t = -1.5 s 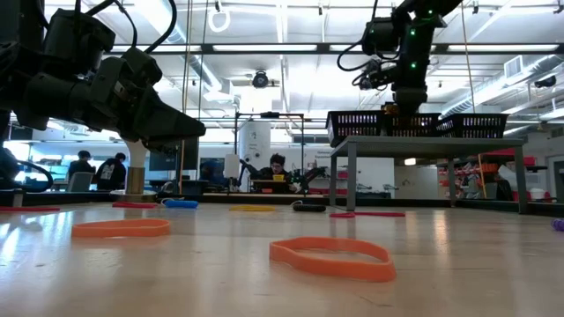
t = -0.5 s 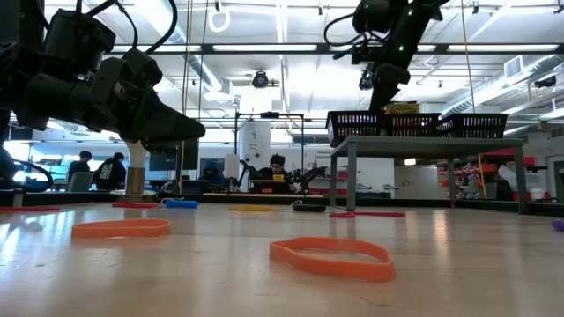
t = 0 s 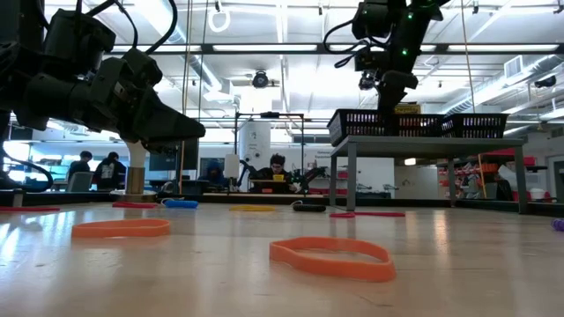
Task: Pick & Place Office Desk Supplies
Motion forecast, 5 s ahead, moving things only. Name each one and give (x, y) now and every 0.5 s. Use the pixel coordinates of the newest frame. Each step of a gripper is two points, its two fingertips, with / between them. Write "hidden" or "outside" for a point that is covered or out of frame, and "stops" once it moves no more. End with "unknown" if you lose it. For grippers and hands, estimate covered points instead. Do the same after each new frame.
robot's left gripper: (204, 132)/(203, 129) (204, 132)/(203, 129) (203, 138)/(201, 134) (227, 140)/(226, 136) (224, 151)/(224, 150) (226, 155)/(226, 154) stops
robot's right gripper: (379, 122)/(378, 121) (380, 119)/(380, 118) (377, 90)/(377, 90) (384, 109)/(384, 110) (358, 164)/(359, 163) (368, 185)/(369, 180) (360, 198)/(364, 195) (359, 222)/(361, 219) (368, 199)/(367, 199) (367, 175)/(367, 175) (368, 196)/(368, 195)

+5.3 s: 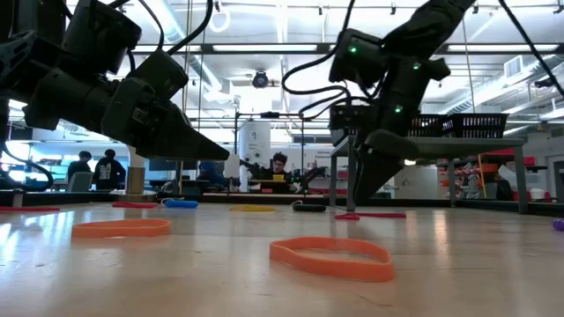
red rubber band: (370, 216) (370, 210) (371, 204) (368, 185) (355, 116) (348, 89) (347, 91) (347, 95) (348, 98) (352, 121) hidden
robot's right gripper: (359, 203)/(356, 198) (365, 217)/(362, 214) (368, 215)/(368, 214) (361, 140)/(361, 140) (351, 47)/(351, 47) (361, 70)/(361, 70) (344, 48)/(344, 48) (335, 32)/(335, 32) (354, 55)/(354, 55) (360, 83)/(362, 83) (355, 97)/(362, 96)

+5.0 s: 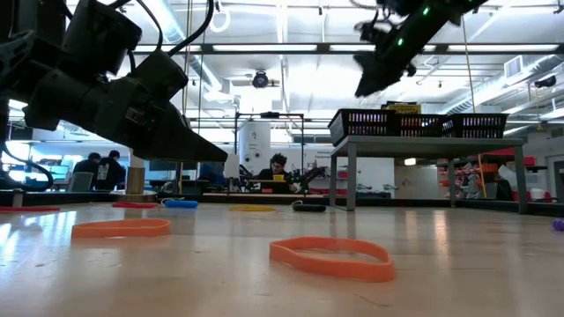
robot's left gripper: (225, 158)/(225, 157) (207, 186)/(207, 185) (240, 151)/(239, 150) (201, 192)/(199, 191) (167, 184)/(166, 184) (122, 184)/(115, 186) (164, 176)/(164, 176) (201, 173)/(201, 173) (183, 186)/(187, 189) (182, 199)/(186, 203) (174, 197)/(179, 201)
robot's right gripper: (355, 97)/(362, 96) (368, 94)/(368, 95) (392, 99)/(391, 99) (401, 107)/(400, 108) stops

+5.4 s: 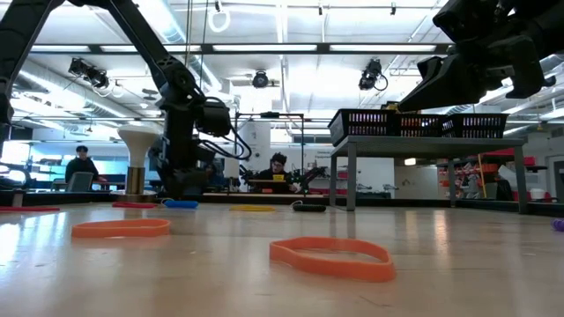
black coiled keychain: (176, 201) (176, 201) (176, 200) (218, 196) (288, 190) (337, 202) (337, 212) stops
robot's left gripper: (171, 197)/(175, 201) (172, 200)/(177, 203) (171, 203)/(174, 204) (196, 187)/(196, 188) (287, 152)/(287, 152) (348, 194)/(349, 194) (338, 185)/(345, 186) (314, 131)/(314, 131) (259, 109)/(259, 108) (256, 122)/(256, 122) (256, 122)/(256, 122)
robot's right gripper: (401, 107)/(399, 107) (401, 107)/(399, 107) (401, 107)/(399, 107) (401, 107)/(399, 107) (401, 107)/(399, 107) (400, 106)/(399, 106) (399, 103)/(397, 103) (392, 71)/(390, 72) (369, 102)/(368, 103) (326, 180)/(328, 178) (327, 216)/(329, 211)

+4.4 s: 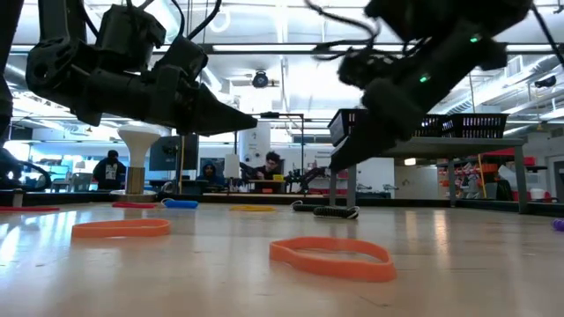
black coiled keychain: (336, 212) (336, 212) (354, 170) (408, 98) (452, 103) (458, 129) hidden hidden hidden hidden hidden
robot's right gripper: (333, 167)/(334, 167) (323, 213)/(325, 207) (336, 198)/(336, 197) (413, 75)/(413, 76) (447, 102)/(448, 102) (448, 125)/(458, 121) (451, 98)/(452, 97) (391, 86)/(391, 86) (415, 98)/(415, 98) (414, 128)/(411, 130) (347, 181)/(334, 182)

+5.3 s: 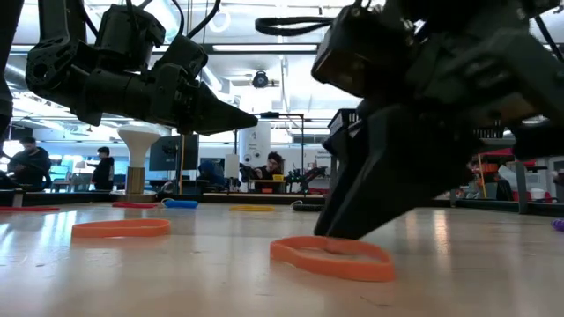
orange rubber band: (332, 259) (319, 256) (319, 256) (317, 251) (339, 190) (358, 109) (361, 106) hidden hidden hidden hidden
robot's left gripper: (256, 121)/(256, 121) (256, 122)/(256, 122) (256, 122)/(256, 122) (256, 122)/(256, 122) (256, 122)/(256, 122) (256, 122)/(256, 122) (256, 122)/(256, 122) (256, 122)/(256, 122) (256, 122)/(256, 122) (257, 119)/(257, 119) (275, 73)/(274, 70)
robot's right gripper: (336, 237)/(322, 233) (305, 217)/(297, 216) (317, 219)/(301, 219) (319, 240)/(309, 239) (327, 190)/(326, 190) (355, 67)/(355, 67) (364, 100)/(364, 100) (362, 100)/(369, 97) (378, 86)/(379, 86) (424, 132)/(423, 132) (427, 130)/(425, 130)

